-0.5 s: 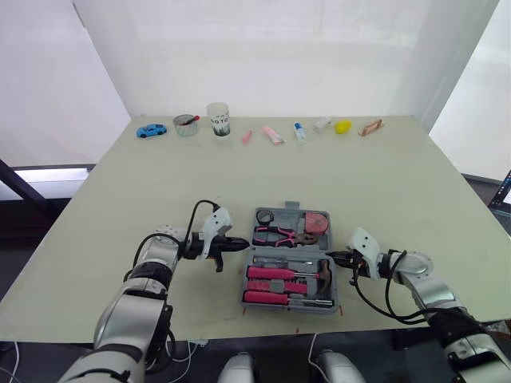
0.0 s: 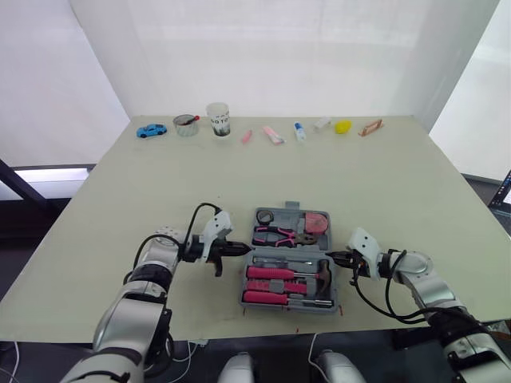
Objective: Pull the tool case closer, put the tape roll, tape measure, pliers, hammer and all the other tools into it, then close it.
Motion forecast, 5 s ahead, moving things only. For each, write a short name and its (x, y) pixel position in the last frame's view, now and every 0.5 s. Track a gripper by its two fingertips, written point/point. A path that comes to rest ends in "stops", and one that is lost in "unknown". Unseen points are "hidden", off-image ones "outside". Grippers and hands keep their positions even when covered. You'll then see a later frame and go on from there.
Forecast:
grey plastic tool case: (291, 259) (291, 263) (292, 267) (293, 270) (292, 272) (291, 272) (291, 272) (290, 272) (289, 270) (289, 272) (293, 290)
left gripper: (252, 248)/(250, 251) (253, 253)/(251, 256) (254, 258)/(252, 261) (254, 263)/(252, 265) (253, 264)/(251, 266) (256, 261)/(253, 264) (266, 276)/(263, 279) (275, 295)/(272, 298) (274, 296)/(271, 299) (261, 306)/(257, 309) (230, 299)/(228, 303)
right gripper: (325, 253)/(328, 256) (326, 256)/(329, 259) (327, 260)/(329, 262) (327, 263)/(330, 265) (326, 263)/(329, 266) (338, 245)/(333, 253) (338, 231)/(331, 239) (315, 233)/(314, 235) (304, 225)/(305, 228) (309, 221)/(311, 224) (328, 247)/(338, 254)

